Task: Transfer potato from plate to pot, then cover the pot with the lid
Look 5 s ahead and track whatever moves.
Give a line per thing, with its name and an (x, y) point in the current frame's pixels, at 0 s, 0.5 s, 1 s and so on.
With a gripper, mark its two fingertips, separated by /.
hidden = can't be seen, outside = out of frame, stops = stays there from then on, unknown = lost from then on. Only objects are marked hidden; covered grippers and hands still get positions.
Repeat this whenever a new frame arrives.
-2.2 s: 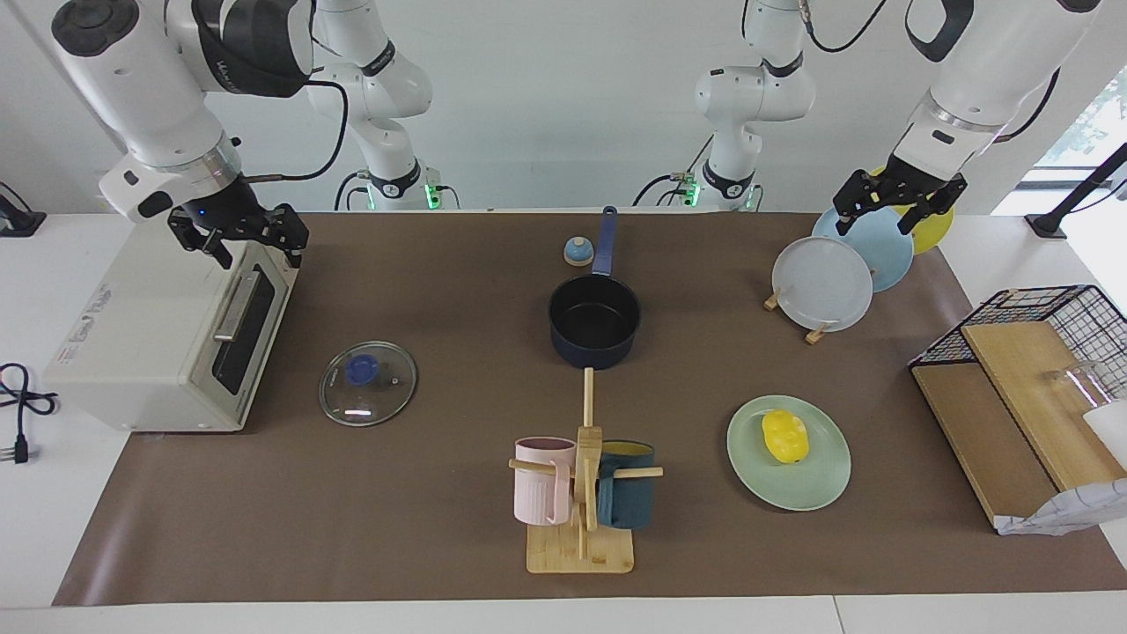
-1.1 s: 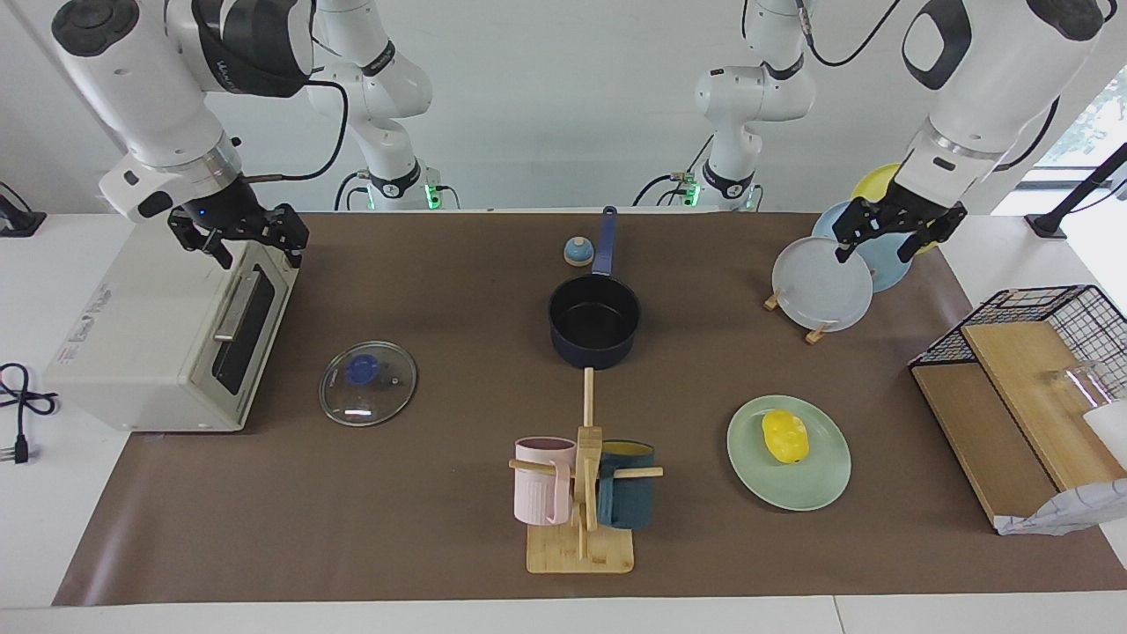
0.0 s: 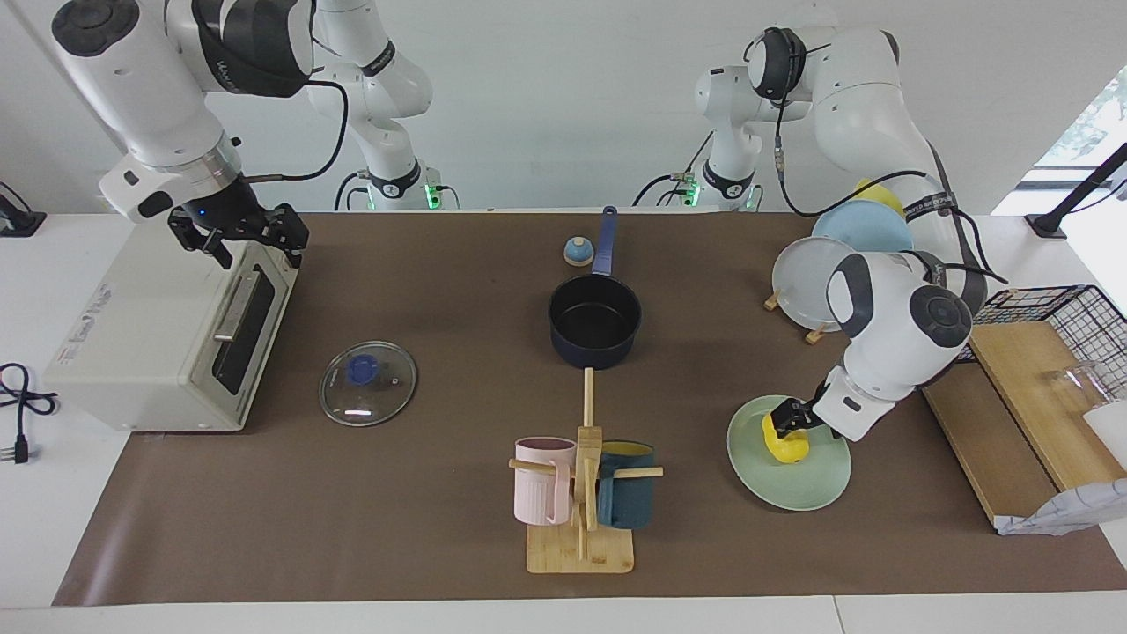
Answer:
yellow potato: (785, 435) (785, 435) (788, 437) (794, 399) (752, 321) (660, 297) (611, 319) (602, 319) stops
glass lid with blue knob: (368, 382) (368, 382) (368, 382) (368, 382) (368, 382) (368, 382) (368, 382) (368, 382) (370, 379) (394, 366) (405, 361)
robot's left gripper: (784, 435)/(835, 434) (767, 439)/(817, 439) (770, 440)/(809, 441) (783, 425)/(818, 425) (736, 303)/(774, 301) (620, 295)/(654, 296) (593, 322)/(626, 323) (582, 321)/(613, 323) (578, 324)/(608, 326) (578, 324)/(608, 326) (589, 319)/(636, 319)
robot's right gripper: (231, 264)/(295, 264) (231, 264)/(295, 264) (239, 263)/(304, 262) (283, 299)/(346, 289) (334, 370)/(388, 358) (335, 377)/(387, 367) (340, 374)/(388, 364) (347, 375)/(379, 368) (349, 367)/(381, 360) (380, 354)/(413, 344) (383, 353)/(416, 341)

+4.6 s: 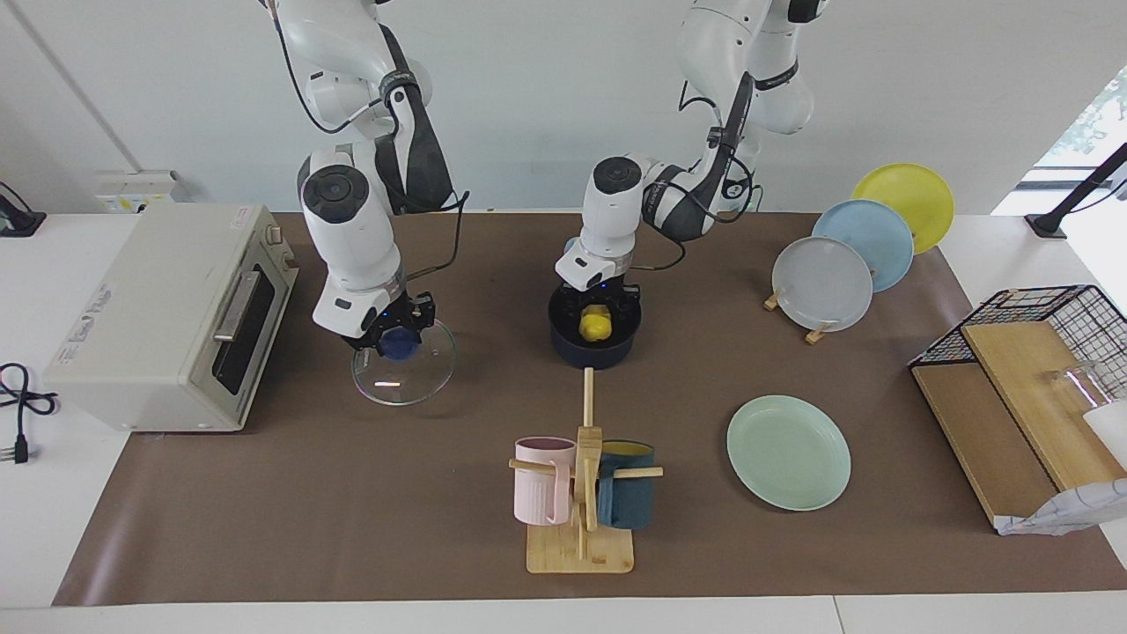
glass lid with blue knob: (403, 361) (411, 359) (520, 318) (600, 296) (599, 300) (598, 304) stops
robot's left gripper: (577, 325)/(611, 327) (603, 311)/(652, 311) (758, 279)/(814, 280) (853, 260)/(911, 264) (861, 214)/(922, 218) (856, 210)/(917, 213) (852, 218)/(913, 220) stops
robot's right gripper: (382, 353)/(416, 341) (385, 352)/(419, 341) (502, 307)/(534, 299) (584, 287)/(615, 280) (579, 297)/(609, 290) (578, 300)/(607, 293) (581, 301)/(610, 294) (580, 301)/(609, 294) (575, 303)/(615, 293) (564, 304)/(612, 294) (410, 294)/(472, 288)

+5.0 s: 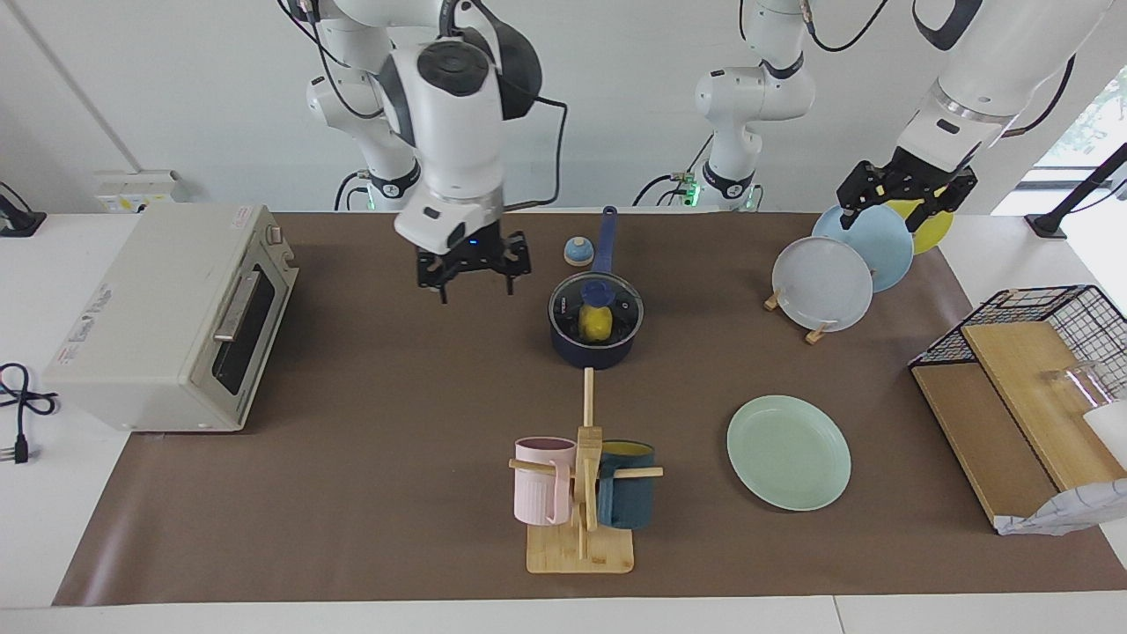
robot's right gripper: (395, 290)/(458, 284) (321, 250)/(387, 249) (289, 257)/(354, 255) (292, 258)/(356, 256) (279, 259)/(343, 258) (274, 259)/(338, 259) (268, 259)/(332, 259) (266, 258)/(331, 258) (262, 256)/(326, 257) (234, 254)/(298, 258) (237, 249)/(302, 252)

